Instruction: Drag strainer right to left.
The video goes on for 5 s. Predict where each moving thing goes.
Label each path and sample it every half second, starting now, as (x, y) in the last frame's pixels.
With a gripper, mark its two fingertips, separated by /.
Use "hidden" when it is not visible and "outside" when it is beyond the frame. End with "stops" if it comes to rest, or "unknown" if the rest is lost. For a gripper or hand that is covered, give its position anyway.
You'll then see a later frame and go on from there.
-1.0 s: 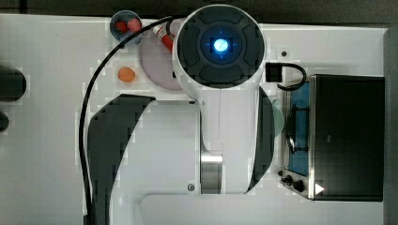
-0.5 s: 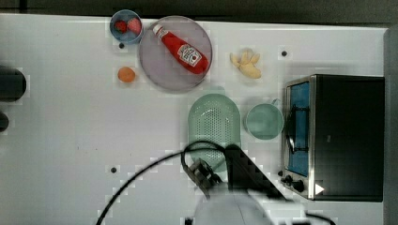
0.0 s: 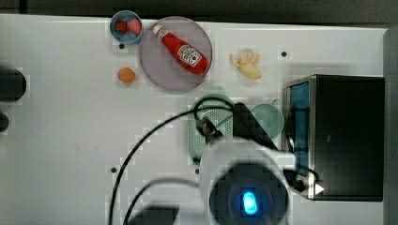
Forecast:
green oval strainer: (215, 133) (215, 133) (215, 133) (215, 133) (213, 134) (194, 138) (167, 140) (139, 141) (114, 140) (90, 137) (81, 136)
gripper: (235, 165)/(211, 132) (219, 160)/(211, 133) (209, 148)/(205, 123) (197, 151)/(194, 127) (194, 149)/(192, 124) (176, 153)/(176, 128) (142, 157)/(141, 132) (117, 155)/(117, 129) (103, 151)/(103, 126) (87, 149)/(89, 124) (60, 148)/(61, 122)

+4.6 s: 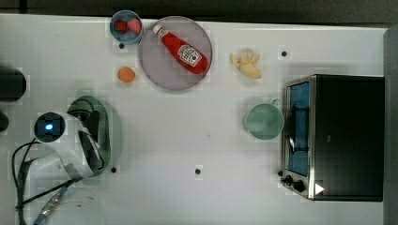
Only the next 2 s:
green oval strainer: (87, 137) (81, 136) (74, 135) stops
gripper: (83, 149)/(85, 124) (59, 148)/(59, 123) (79, 159)/(78, 133) (108, 126)/(97, 93) (268, 129)/(244, 88)

